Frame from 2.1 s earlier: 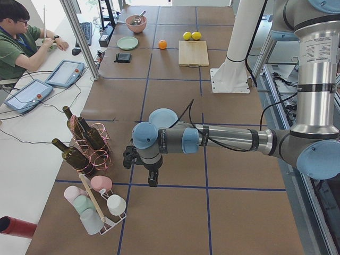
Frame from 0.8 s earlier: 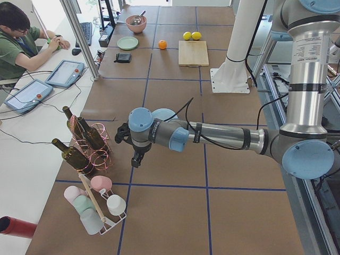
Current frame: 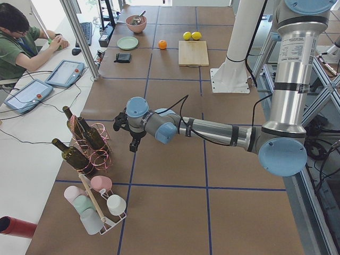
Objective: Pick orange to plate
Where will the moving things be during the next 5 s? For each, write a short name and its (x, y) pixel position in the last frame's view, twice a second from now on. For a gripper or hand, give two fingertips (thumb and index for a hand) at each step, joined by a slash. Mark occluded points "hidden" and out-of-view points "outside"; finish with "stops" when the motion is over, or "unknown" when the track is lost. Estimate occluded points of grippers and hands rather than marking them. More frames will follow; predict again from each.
light blue plate: (163, 121) (163, 121) (163, 121) (163, 121) (163, 121) (163, 121) (163, 120) (160, 117) (157, 114) (155, 108) (156, 94)
robot's left gripper: (135, 150)/(142, 135) (144, 145)/(148, 131) (157, 140)/(158, 127) (163, 139)/(164, 126) (163, 139)/(164, 126) (163, 138)/(164, 126) (163, 136)/(164, 129) (163, 134)/(163, 131) (163, 130)/(163, 130) (150, 115)/(150, 115) (147, 93)/(147, 92)

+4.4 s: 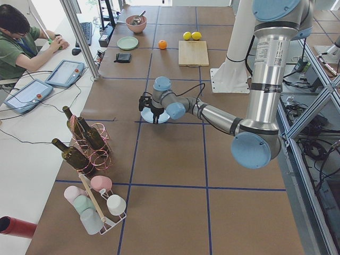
light blue plate: (155, 112) (156, 98) (156, 83) (158, 76) (160, 77) (163, 78) stops
robot's left gripper: (154, 122)/(154, 121) (147, 98)/(147, 97) (154, 84)/(154, 84) (166, 83)/(165, 83) (168, 85)/(167, 85) (163, 88)/(162, 82) (159, 90)/(157, 79) (153, 90)/(153, 79) (146, 94)/(149, 84) (144, 96)/(148, 86) (144, 97)/(148, 87)
robot's right gripper: (164, 5)/(164, 2) (164, 5)/(164, 2) (164, 4)/(164, 1) (163, 5)/(163, 2) (163, 5)/(163, 2) (163, 9)/(163, 5) (163, 18)/(163, 14) (164, 31)/(164, 27) (165, 41)/(165, 35) (163, 45)/(163, 39) (163, 46)/(163, 40)

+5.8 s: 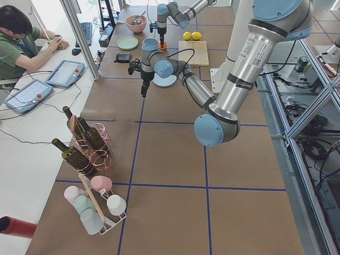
orange: (163, 45) (162, 44) (161, 43) (161, 47) (161, 57) (161, 66) (162, 71) (163, 75) stops
hand on the left: (55, 38)/(61, 39) (52, 38)/(59, 40) (49, 39)/(56, 41) stops
robot's left gripper: (144, 97)/(148, 87) (144, 97)/(148, 87) (144, 97)/(148, 87) (142, 98)/(146, 88) (139, 109)/(146, 99) (137, 117)/(144, 107) (136, 121)/(144, 111) (136, 123)/(144, 113) (136, 125)/(144, 114) (131, 140)/(141, 128) (134, 178)/(144, 161)
robot's right gripper: (163, 48)/(162, 42) (163, 49)/(163, 43) (163, 48)/(163, 44) (161, 48)/(160, 44) (160, 59)/(161, 54) (162, 71)/(162, 66) (164, 77)/(163, 71) (163, 78)/(163, 71) (159, 66)/(159, 59) (157, 42)/(156, 36) (158, 25)/(156, 20)

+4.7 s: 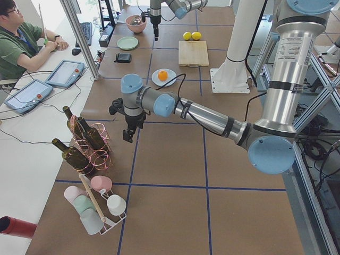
robot's left gripper: (130, 154)/(140, 140) (137, 182)/(146, 165) (140, 184)/(147, 165) (142, 185)/(149, 166) (143, 184)/(149, 166) (143, 184)/(149, 165) (143, 184)/(149, 165) (143, 184)/(149, 165) (143, 184)/(149, 166) (144, 185)/(150, 166) (149, 187)/(153, 167)
robot's right gripper: (157, 37)/(155, 31) (159, 20)/(156, 16) (160, 10)/(158, 7) (162, 7)/(161, 4) (165, 5)/(165, 1) (166, 3)/outside (165, 3)/outside (166, 3)/(167, 0) (166, 1)/outside stops

